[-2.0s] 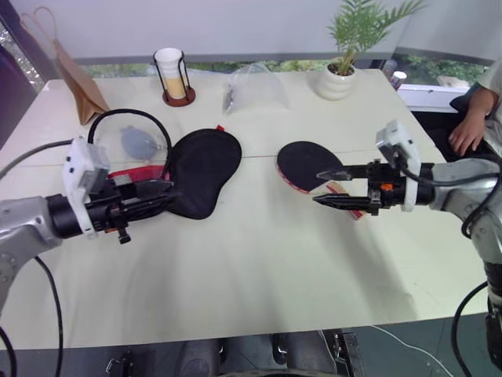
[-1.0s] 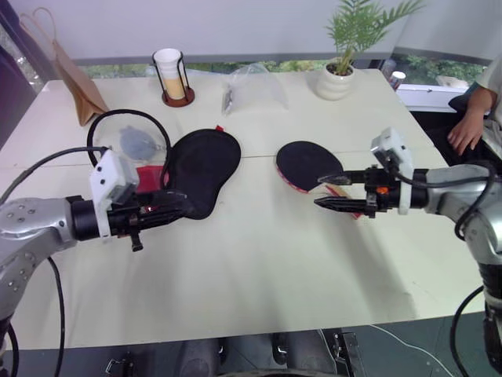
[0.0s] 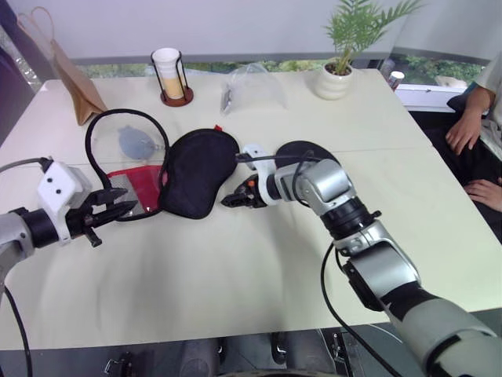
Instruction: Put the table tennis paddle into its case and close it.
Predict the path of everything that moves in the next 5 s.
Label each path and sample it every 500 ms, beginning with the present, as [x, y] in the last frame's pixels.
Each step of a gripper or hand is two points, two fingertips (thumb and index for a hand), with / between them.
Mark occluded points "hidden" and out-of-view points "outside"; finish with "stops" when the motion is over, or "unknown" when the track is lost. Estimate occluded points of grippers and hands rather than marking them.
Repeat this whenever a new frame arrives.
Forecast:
black table tennis paddle: [315, 172] [307, 170] [300, 170] [315, 172] stops
black and red paddle case: [162, 167] [155, 168] [150, 171] [181, 174] [214, 189] [224, 202] [227, 204] stops
blue-grey plush zipper charm: [136, 143] [129, 145] [121, 148] [147, 142] [176, 151] [186, 159] stops
left gripper: [129, 190]/[138, 202] [125, 185]/[135, 197] [122, 183]/[131, 196] [118, 175]/[129, 188] [125, 176]/[135, 188] [129, 178]/[139, 190] [138, 179]/[147, 190] [144, 182]/[152, 194] [149, 182]/[158, 194] [158, 181]/[166, 192] [158, 181]/[166, 192]
right gripper: [231, 191]/[220, 203] [208, 185]/[198, 194] [204, 188]/[200, 196] [239, 194]/[237, 201] [276, 208]/[276, 216] [287, 222]/[288, 229] [290, 221]/[291, 226] [295, 207]/[293, 213] [321, 184]/[309, 202] [357, 170]/[334, 190] [349, 191]/[337, 200]
hand on the left: [471, 148]/[457, 154] [464, 145]/[451, 151] [453, 141]/[442, 147] [473, 152]/[460, 158] [472, 151]/[460, 157] stops
hand on the right: [498, 180]/[468, 181] [492, 175]/[463, 178] [482, 169]/[454, 173] [500, 184]/[471, 185] [500, 183]/[471, 185] [500, 182]/[470, 184] stops

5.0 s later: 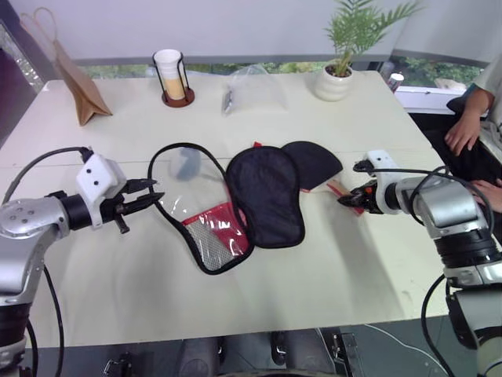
black table tennis paddle: [315, 172] [354, 163] [294, 144] [271, 175] [271, 172] [264, 175] [267, 178] [263, 177] [271, 177] stops
black and red paddle case: [230, 203] [230, 203] [230, 203] [228, 202] [228, 196] [228, 196] [230, 196] [227, 196] [235, 194] [266, 184] [269, 189]
blue-grey plush zipper charm: [184, 163] [184, 163] [184, 163] [183, 163] [184, 160] [184, 160] [187, 159] [184, 159] [193, 156] stops
left gripper: [158, 181]/[166, 192] [165, 181]/[173, 192] [175, 174]/[181, 186] [176, 170]/[183, 183] [182, 175]/[188, 188] [183, 176]/[189, 188] [184, 181]/[189, 192] [145, 200]/[149, 212] [176, 193]/[180, 207] [248, 163]/[251, 176] [274, 178]/[276, 190]
right gripper: [349, 191]/[337, 200] [369, 191]/[366, 195] [314, 177]/[311, 181] [296, 203]/[293, 207] [280, 197]/[278, 202] [276, 196]/[273, 203] [293, 152]/[289, 181] [319, 167]/[302, 195] [323, 159]/[304, 188] [338, 150]/[315, 179] [360, 135]/[330, 162]
hand on the left: [470, 149]/[457, 155] [471, 148]/[459, 155] [473, 148]/[460, 154] [469, 147]/[457, 152] [469, 147]/[457, 152] [470, 147]/[457, 152] [475, 150]/[463, 156] [470, 146]/[457, 152] [481, 152]/[467, 159] stops

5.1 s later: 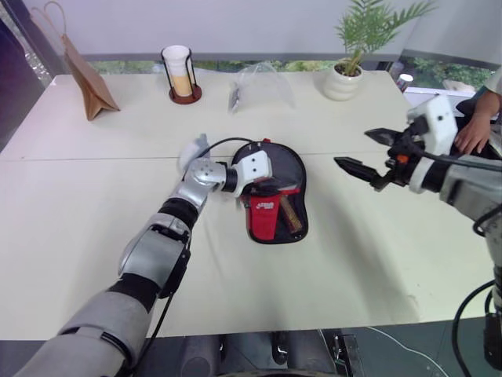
black table tennis paddle: [269, 177] [266, 177] [268, 177] [268, 177] [266, 179] [265, 185] [271, 214] [275, 223] stops
black and red paddle case: [270, 190] [266, 190] [269, 190] [269, 190] [266, 190] [265, 196] [271, 225] [276, 235] stops
blue-grey plush zipper charm: [193, 156] [187, 159] [191, 157] [191, 157] [189, 158] [189, 161] [203, 175] [210, 182] stops
left gripper: [279, 181]/[282, 192] [236, 133]/[242, 145] [217, 150]/[224, 163] [209, 161]/[217, 173] [207, 161]/[214, 173] [205, 161]/[212, 174] [205, 162]/[212, 174] [205, 165]/[212, 177] [202, 166]/[209, 177] [185, 170]/[192, 182] [188, 169]/[194, 185]
right gripper: [364, 132]/[333, 159] [293, 141]/[275, 169] [293, 177]/[282, 192] [292, 205]/[289, 209] [287, 204]/[285, 208] [285, 209]/[283, 213] [292, 241]/[290, 245] [306, 245]/[304, 249] [322, 214]/[315, 219] [288, 176]/[272, 198] [273, 175]/[259, 201]

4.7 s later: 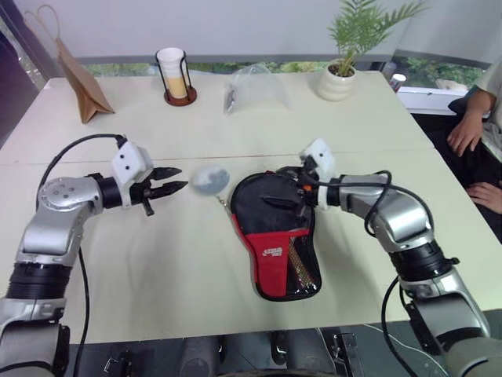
blue-grey plush zipper charm: [210, 180] [208, 180] [207, 180] [208, 176] [227, 165] [246, 153] [273, 149] [300, 147] [316, 148] [316, 161] [315, 170]
left gripper: [183, 170]/[188, 182] [192, 168]/[199, 186] [201, 166]/[209, 191] [212, 165]/[219, 187] [232, 157]/[238, 171] [253, 148]/[256, 156] [280, 144]/[282, 152] [307, 143]/[310, 150] [320, 144]/[322, 153] [314, 152]/[323, 168] [294, 133]/[309, 158]
right gripper: [275, 171]/[261, 198] [272, 178]/[258, 204] [269, 185]/[255, 209] [267, 189]/[252, 213] [263, 189]/[248, 213] [260, 189]/[243, 214] [260, 191]/[244, 215] [262, 192]/[245, 216] [262, 193]/[246, 217] [260, 194]/[243, 218] [264, 197]/[248, 221]

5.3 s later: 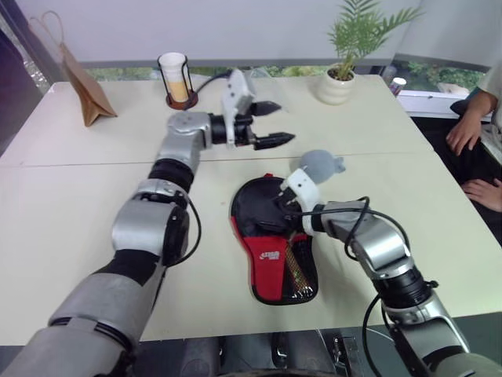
blue-grey plush zipper charm: [318, 167] [317, 163] [318, 163] [319, 163] [322, 163] [327, 167] [340, 184] [353, 189] [357, 203] [353, 217] [348, 229]
left gripper: [282, 107]/[296, 136] [270, 158]/[270, 191] [279, 199]/[278, 228] [281, 198]/[282, 229] stops
right gripper: [271, 199]/[256, 223] [313, 172]/[291, 195] [333, 141]/[308, 161] [326, 148]/[305, 165] [326, 154]/[313, 168] [328, 164]/[322, 175] [341, 183]/[337, 192] [353, 187]/[350, 196] [357, 201]/[354, 210] [354, 214]/[351, 222] [349, 226]/[347, 235]
hand on the right: [496, 179]/[466, 182] [496, 176]/[466, 179] outside [497, 177]/[468, 180] [498, 179]/[468, 182] [499, 181]/[469, 183] [500, 182]/[471, 184] [500, 184]/[473, 186] stops

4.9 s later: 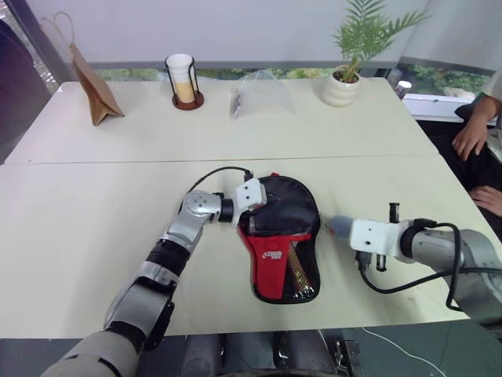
blue-grey plush zipper charm: [347, 229] [349, 237] [350, 246] [355, 251] [358, 261] [335, 256] [331, 256] [335, 262] [338, 282] [351, 305] [357, 295]
right gripper: [347, 225]/[346, 233] [352, 232]/[350, 241] [355, 240]/[353, 249] [359, 246]/[357, 256] [361, 257]/[359, 266] [344, 248]/[341, 259] [331, 247]/[333, 259] [333, 254]/[336, 266] [333, 273]/[338, 285] [345, 294]/[350, 305] [347, 285]/[352, 296]
hand on the left: [477, 154]/[464, 160] [477, 154]/[465, 161] [478, 155]/[465, 161] [476, 157]/[464, 162] [477, 158]/[465, 164] [468, 157]/[456, 163] [463, 157]/[451, 163] [466, 159]/[454, 165] [471, 160]/[459, 166] stops
hand on the right: [500, 186]/[474, 188] [500, 187]/[474, 189] [500, 188]/[474, 189] [500, 189]/[474, 191] [500, 191]/[474, 193] [494, 188]/[466, 192] [489, 188]/[460, 192] [493, 189]/[464, 192] [497, 192]/[470, 194] stops

